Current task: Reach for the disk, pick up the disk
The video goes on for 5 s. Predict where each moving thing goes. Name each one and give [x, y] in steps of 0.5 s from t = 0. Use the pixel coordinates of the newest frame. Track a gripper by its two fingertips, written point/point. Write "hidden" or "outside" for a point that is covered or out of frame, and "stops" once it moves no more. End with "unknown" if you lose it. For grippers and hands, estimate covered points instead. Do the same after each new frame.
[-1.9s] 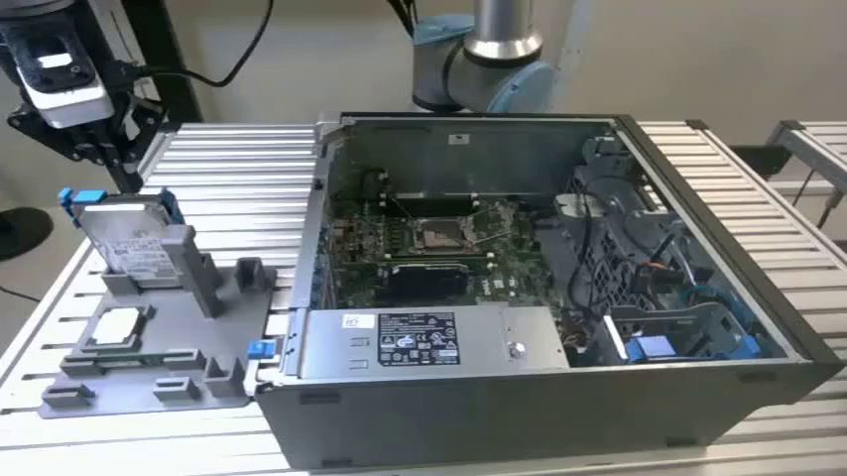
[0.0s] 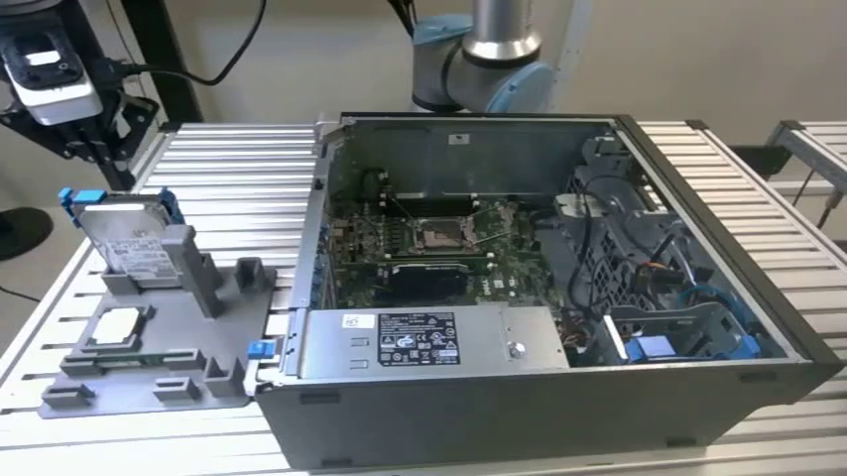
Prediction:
black robot gripper: [119, 188]/[128, 186] [108, 186]/[117, 184] [98, 183]/[107, 182] [91, 181]/[101, 180] [85, 179]/[94, 178] [81, 179]/[90, 178] [80, 181]/[89, 180] [78, 182]/[87, 181] stops

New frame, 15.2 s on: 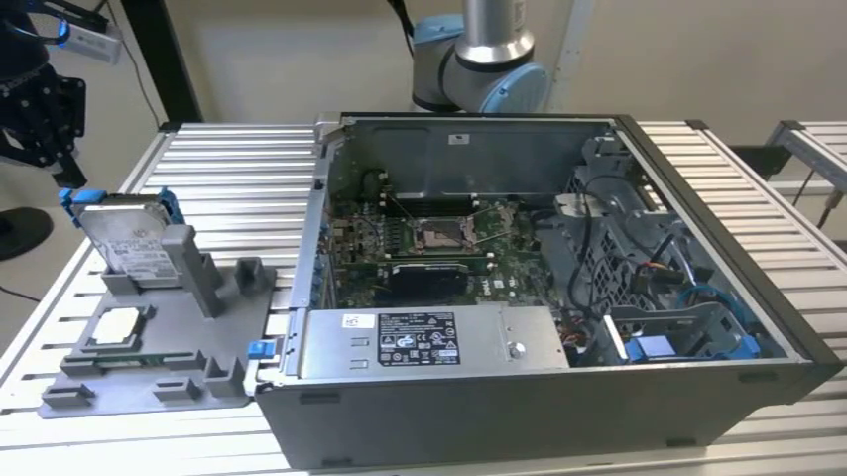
black robot gripper: [71, 188]/[77, 182] [72, 188]/[78, 182] [73, 190]/[80, 182] [73, 195]/[86, 181] [74, 200]/[91, 180] [74, 205]/[96, 179] [76, 210]/[100, 181] [80, 216]/[103, 188] [84, 221]/[106, 195] [88, 227]/[109, 202] [92, 232]/[113, 207]

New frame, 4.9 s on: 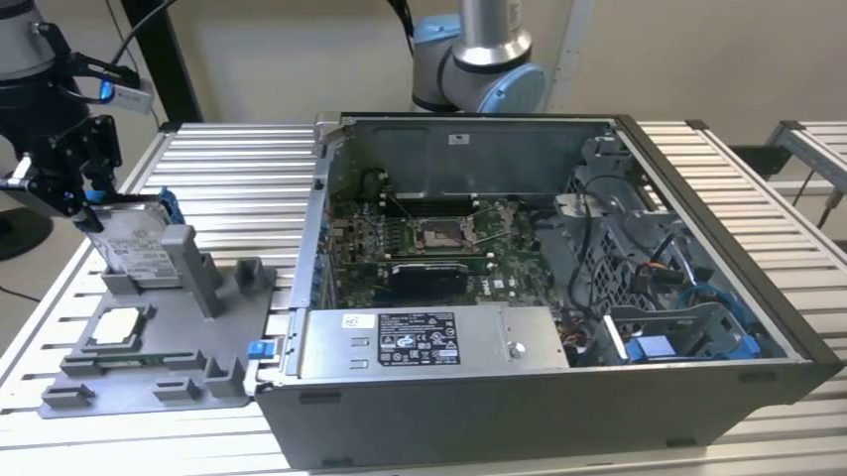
black robot gripper: [91, 231]/[112, 206] [95, 236]/[116, 211] [99, 241]/[120, 216] [103, 247]/[123, 222] [107, 252]/[126, 227] [109, 255]/[126, 232] [111, 253]/[122, 236] stops

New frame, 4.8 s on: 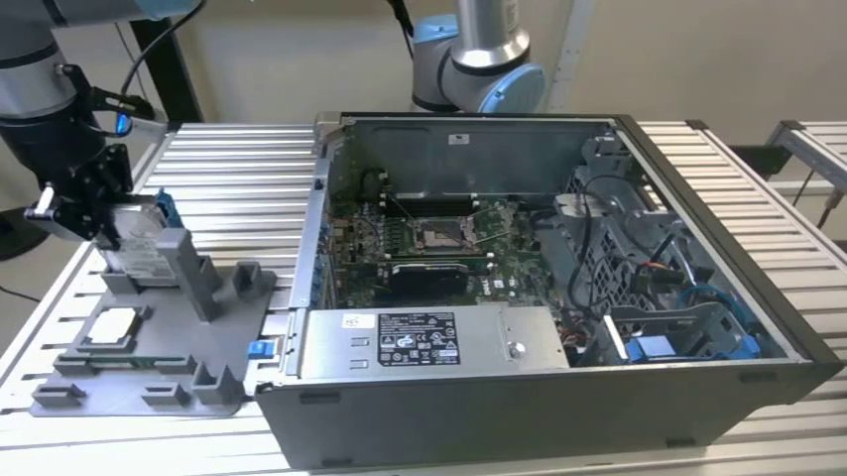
hard disk in blue caddy: [132, 239] [131, 237] [130, 235] [129, 232] [128, 230] [127, 229] [125, 225] [123, 221] [122, 218] stops
black robot gripper: [110, 249]/[120, 234] [108, 246]/[118, 231] [106, 243]/[116, 229] [104, 241]/[114, 226] [102, 238]/[112, 223] [101, 237]/[111, 222] [98, 232]/[108, 217] [95, 228]/[106, 214] [93, 225]/[103, 210] stops

